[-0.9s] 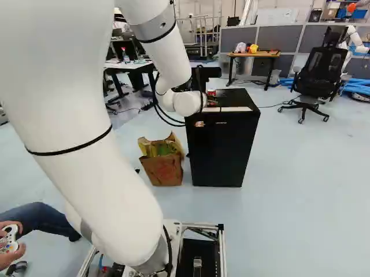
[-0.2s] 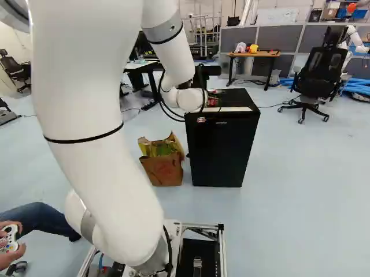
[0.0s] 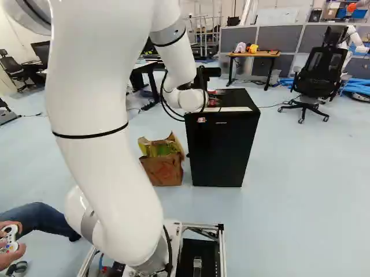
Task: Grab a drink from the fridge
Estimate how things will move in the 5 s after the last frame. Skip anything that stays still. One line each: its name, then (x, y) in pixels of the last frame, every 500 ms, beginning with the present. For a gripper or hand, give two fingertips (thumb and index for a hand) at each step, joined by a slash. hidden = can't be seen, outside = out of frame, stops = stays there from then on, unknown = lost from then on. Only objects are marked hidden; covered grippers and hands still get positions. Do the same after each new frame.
red soda can: (212, 96) (212, 96) (212, 96) (213, 96) (214, 96) (214, 91) (214, 89) (212, 89) (206, 91) (196, 94) (184, 102)
robot gripper: (203, 97)/(221, 97) (205, 98)/(222, 98) (206, 96)/(223, 96) (208, 96)/(221, 96) (210, 96)/(220, 96) (210, 91)/(220, 91) (210, 89)/(220, 89) (208, 89)/(217, 89) (202, 91)/(212, 91) (192, 95)/(202, 95) (179, 103)/(191, 103)
hand on the left: (6, 234)/(21, 232) (6, 234)/(21, 232) (7, 234)/(21, 232) (6, 234)/(21, 232) (5, 234)/(21, 232) (5, 235)/(21, 232) (7, 234)/(21, 232) (14, 233)/(23, 234) (9, 233)/(16, 235) (3, 232)/(10, 235) (2, 232)/(10, 235)
hand on the right: (7, 243)/(24, 245) (8, 242)/(24, 245) (8, 242)/(24, 245) (6, 244)/(23, 245) (5, 247)/(21, 245) (5, 247)/(21, 246) (11, 246)/(26, 245) (15, 246)/(23, 249) (11, 245)/(18, 249) (5, 242)/(13, 246) (2, 242)/(12, 246)

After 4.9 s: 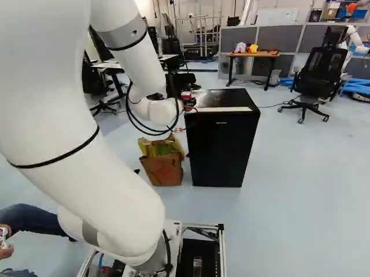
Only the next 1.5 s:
red soda can: (186, 100) (177, 110) (171, 118) (169, 123)
robot gripper: (181, 101)/(193, 101) (172, 111)/(184, 111) (165, 120)/(178, 120) (163, 124)/(176, 124)

